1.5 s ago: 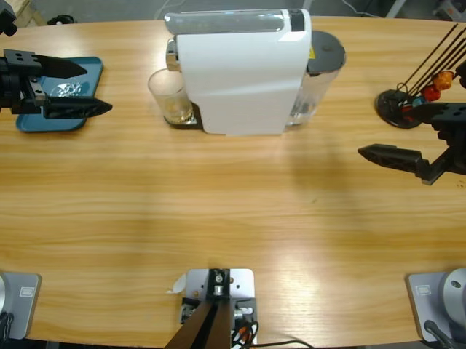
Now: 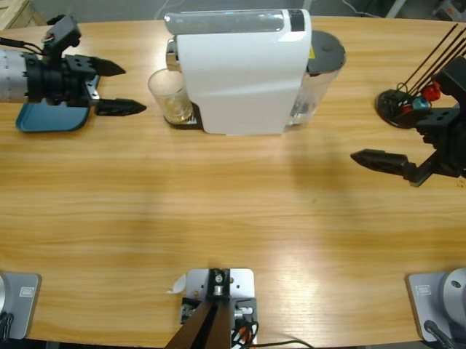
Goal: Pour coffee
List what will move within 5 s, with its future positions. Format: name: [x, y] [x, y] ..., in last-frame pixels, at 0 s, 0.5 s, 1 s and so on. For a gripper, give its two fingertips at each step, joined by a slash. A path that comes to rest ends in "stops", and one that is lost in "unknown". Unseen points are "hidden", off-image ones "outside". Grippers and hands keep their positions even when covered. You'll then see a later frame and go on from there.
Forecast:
clear glass cup: [171, 96] [171, 96] [171, 96] [171, 96] [170, 97] [149, 93] [98, 81] [47, 69] [51, 75] stops
robot's left gripper: [112, 66]/[130, 103] [138, 71]/[153, 105] [153, 60]/[168, 94] [164, 68]/[170, 82] [167, 71]/[171, 80] [141, 76]/[145, 85] [23, 40]/[33, 44] [24, 48]/[34, 50] [20, 60]/[55, 63] outside/[6, 61] [25, 125]/[38, 167]
robot's right gripper: [368, 153]/[411, 117] [359, 159]/[400, 124] [357, 161]/[398, 125] [357, 161]/[398, 125] [357, 161]/[398, 125] [357, 161]/[398, 125] [357, 160]/[398, 125] [357, 160]/[398, 125] [357, 159]/[399, 124] [364, 152]/[408, 116] [370, 144]/[417, 109]

